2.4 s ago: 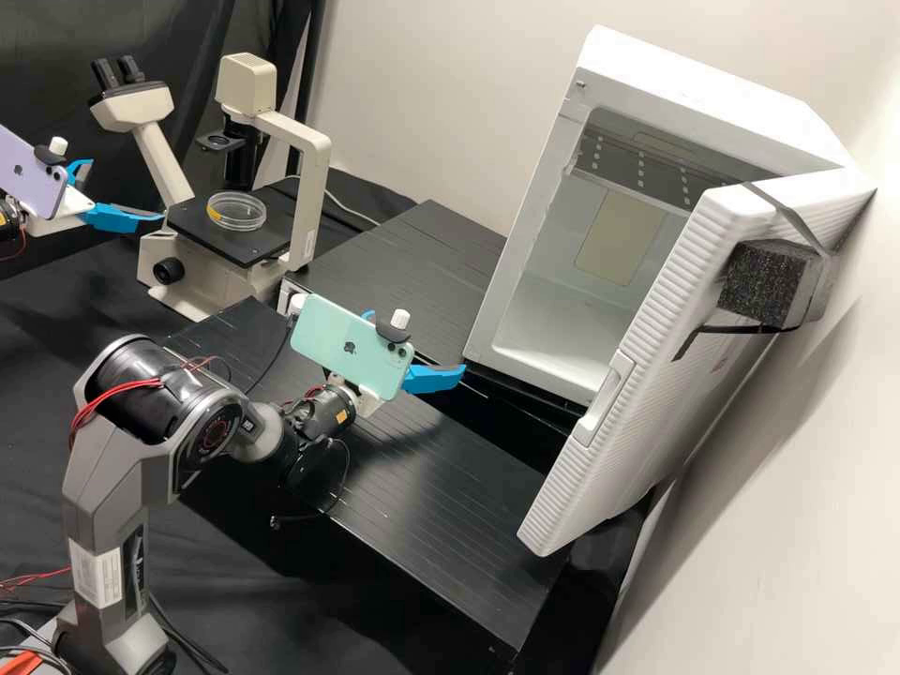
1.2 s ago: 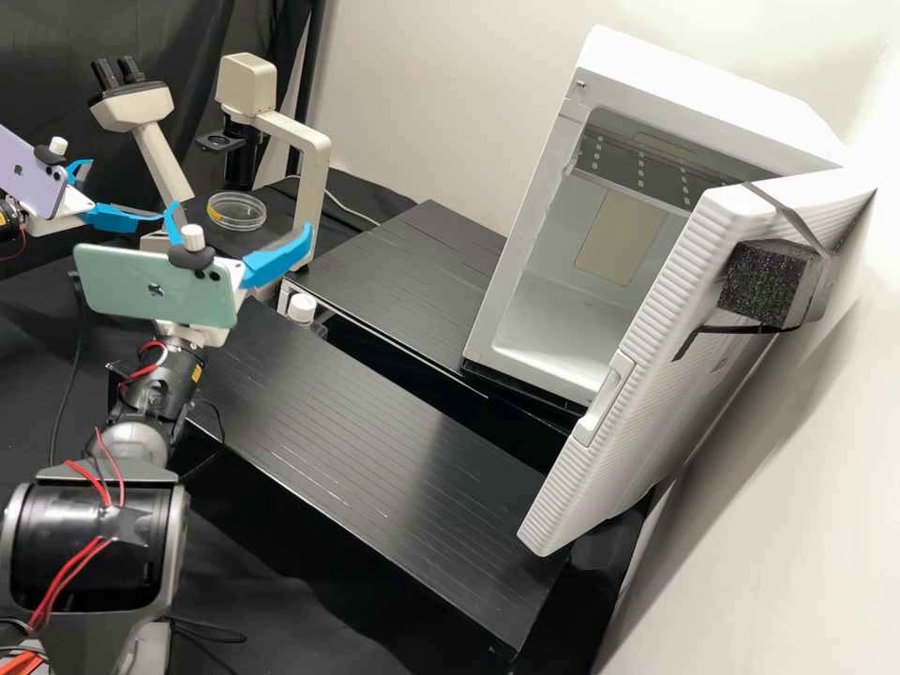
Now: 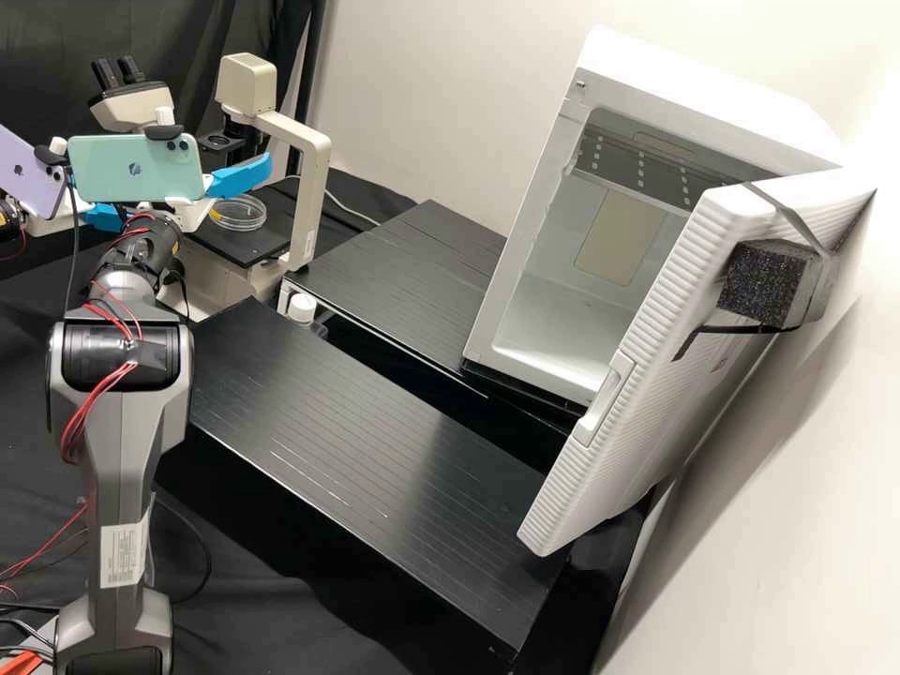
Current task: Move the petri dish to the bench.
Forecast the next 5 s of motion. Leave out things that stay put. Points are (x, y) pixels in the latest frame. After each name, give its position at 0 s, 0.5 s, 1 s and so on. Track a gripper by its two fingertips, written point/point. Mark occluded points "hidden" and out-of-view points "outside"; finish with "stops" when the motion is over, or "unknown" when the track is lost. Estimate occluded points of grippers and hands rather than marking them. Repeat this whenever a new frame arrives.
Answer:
robot's right gripper: (270, 163)/(140, 158) (277, 176)/(153, 165) (272, 204)/(148, 172) (274, 201)/(153, 175) (290, 213)/(175, 186) (296, 223)/(185, 199) (289, 225)/(178, 201) (289, 222)/(179, 197) (289, 217)/(180, 193) (271, 209)/(202, 195) (271, 212)/(203, 196)

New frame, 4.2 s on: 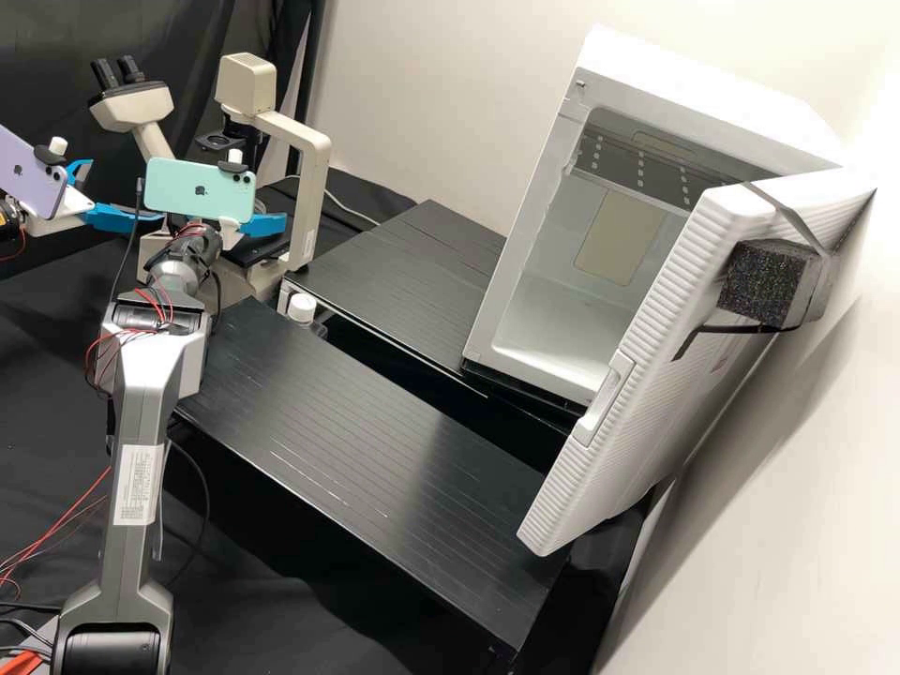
clear petri dish: (236, 211) (236, 211) (236, 211) (236, 211) hidden (246, 222) (250, 236) (275, 312) (301, 364) (321, 390) (333, 405)
robot's right gripper: (289, 217)/(180, 193) (271, 212)/(203, 196) (271, 212)/(203, 196) (270, 215)/(202, 197) (266, 217)/(196, 199) (283, 230)/(211, 212) (289, 241)/(209, 223) (317, 311)/(233, 285) (377, 395)/(298, 355) (383, 434)/(273, 390) (392, 445)/(260, 393)

